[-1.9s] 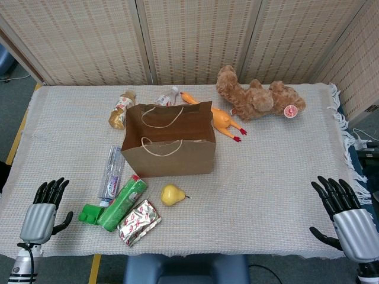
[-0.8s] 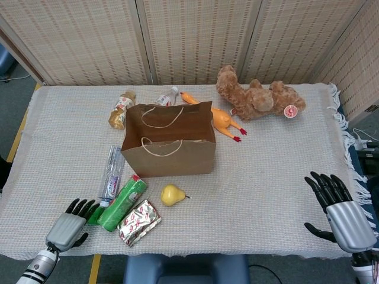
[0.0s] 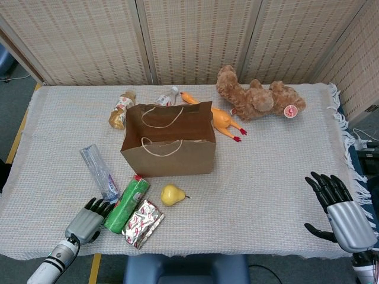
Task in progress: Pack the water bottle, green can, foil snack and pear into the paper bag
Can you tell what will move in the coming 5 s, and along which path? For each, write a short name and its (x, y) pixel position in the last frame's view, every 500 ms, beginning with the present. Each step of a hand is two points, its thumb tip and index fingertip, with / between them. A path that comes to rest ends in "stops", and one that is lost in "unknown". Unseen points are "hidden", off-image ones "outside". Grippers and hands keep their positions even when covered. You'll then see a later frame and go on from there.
green toy block: (96, 220) (87, 220) (74, 205) (78, 165) (124, 128) (182, 131) (204, 135) (198, 121) (178, 115) (166, 130) hidden
clear water bottle: (99, 173) (89, 174) (84, 176) stops
left robot hand: (98, 233)/(114, 205) (92, 226)/(100, 209) (83, 209)/(86, 193) (89, 165)/(88, 155) (130, 125)/(130, 116) (190, 132)/(189, 123) (216, 138)/(215, 128) (210, 123)/(210, 115) (190, 116)/(190, 105) (176, 125)/(180, 101) (145, 118)/(146, 93)
right robot hand: (305, 224)/(306, 177) (304, 226)/(304, 179) (304, 226)/(304, 179) (303, 226)/(304, 178) (305, 222)/(307, 174) (305, 218)/(306, 171) (306, 218)/(307, 171) (306, 217)/(306, 169) (305, 217)/(305, 170) (303, 219)/(302, 172) (302, 221)/(301, 174)

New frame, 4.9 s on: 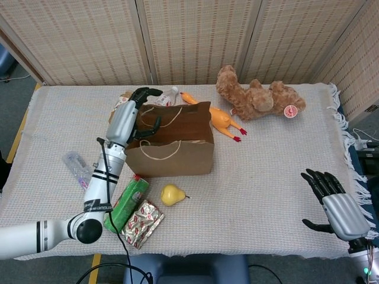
clear water bottle: (83, 176) (83, 176) (83, 176) (83, 176) (84, 175) (84, 175) (86, 173) (85, 171) (77, 173) (53, 134) (61, 108)
left robot hand: (159, 117)/(162, 92) (86, 121)/(83, 98) (76, 162)/(81, 132) (91, 186)/(103, 167) (99, 191)/(113, 177) (98, 186)/(112, 172) (95, 185)/(109, 170) (93, 186)/(105, 172) (88, 187)/(97, 174) (59, 145)/(64, 125) (65, 117)/(67, 96)
right robot hand: (303, 221)/(301, 173) (300, 222)/(297, 175) (296, 223)/(292, 177) (295, 225)/(290, 178) (295, 225)/(291, 179) (295, 225)/(290, 179) (295, 225)/(290, 179) (294, 225)/(289, 179) (294, 226)/(289, 180) (292, 226)/(286, 181) (292, 227)/(286, 181)

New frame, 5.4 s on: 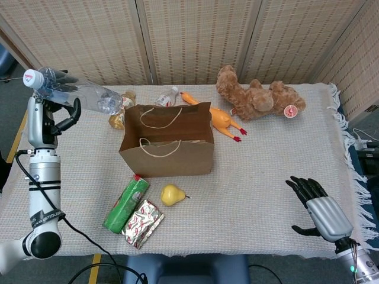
clear water bottle: (74, 92) (122, 117) (161, 136) (181, 136) (191, 138) stops
left robot hand: (78, 99)/(77, 80) (123, 124)/(119, 104) (155, 147)/(147, 121) (138, 142)/(130, 105) (92, 142)/(83, 104) (71, 174)/(71, 141) (74, 195)/(74, 165) (85, 213)/(79, 183) (93, 226)/(88, 196) (98, 231)/(92, 201) (102, 232)/(101, 203)
right robot hand: (292, 227)/(286, 181) (290, 228)/(284, 183) (290, 227)/(283, 182) (290, 228)/(283, 182) (290, 228)/(282, 183) (287, 229)/(279, 185) stops

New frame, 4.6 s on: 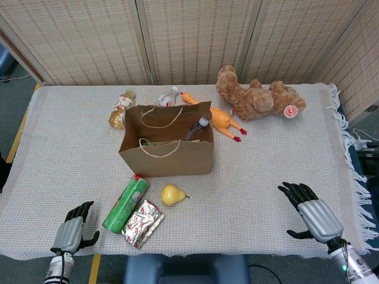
green chips can: (126, 205) (126, 205) (126, 205) (126, 205) (126, 205) (116, 197) (104, 186) (101, 182) (107, 182) (111, 176) (111, 174)
left robot hand: (98, 231)/(93, 202) (103, 232)/(103, 203) (113, 244)/(122, 218) (125, 251)/(139, 228) (131, 245)/(145, 222) (120, 232)/(133, 210) (106, 222)/(113, 197) (101, 217)/(103, 188) (111, 212)/(109, 183) (117, 203)/(113, 174) (114, 196)/(109, 167)

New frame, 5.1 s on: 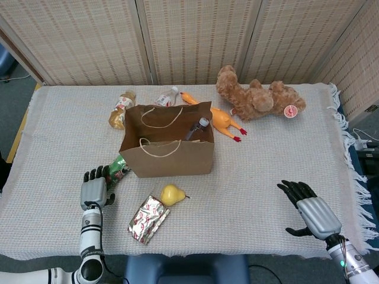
green chips can: (111, 174) (111, 173) (105, 169) (69, 142) (57, 99) (114, 86) (163, 111) (171, 130) (174, 137) stops
left robot hand: (113, 194)/(108, 166) (110, 191)/(105, 163) (100, 189)/(97, 164) (71, 164)/(58, 141) (76, 122)/(56, 103) (130, 114)/(113, 92) (162, 146)/(152, 112) (153, 137)/(142, 101) (106, 134)/(91, 98) (76, 164)/(65, 130) (83, 211)/(91, 181)

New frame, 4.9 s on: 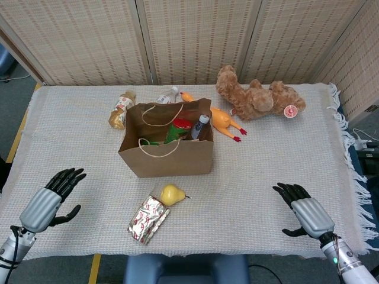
silver foil snack: (149, 220) (149, 220) (149, 220) (149, 220) (149, 220) (149, 220) (151, 220) (154, 219) (151, 216) (145, 213) (124, 202)
left robot hand: (80, 206)/(86, 175) (94, 230)/(111, 208) (109, 237)/(123, 211) (120, 246)/(129, 215) (126, 245)/(135, 216) (132, 247)/(142, 219) (138, 246)/(148, 219) (144, 242)/(153, 215) (142, 238)/(154, 211) (137, 231)/(147, 209) (118, 214)/(122, 197)

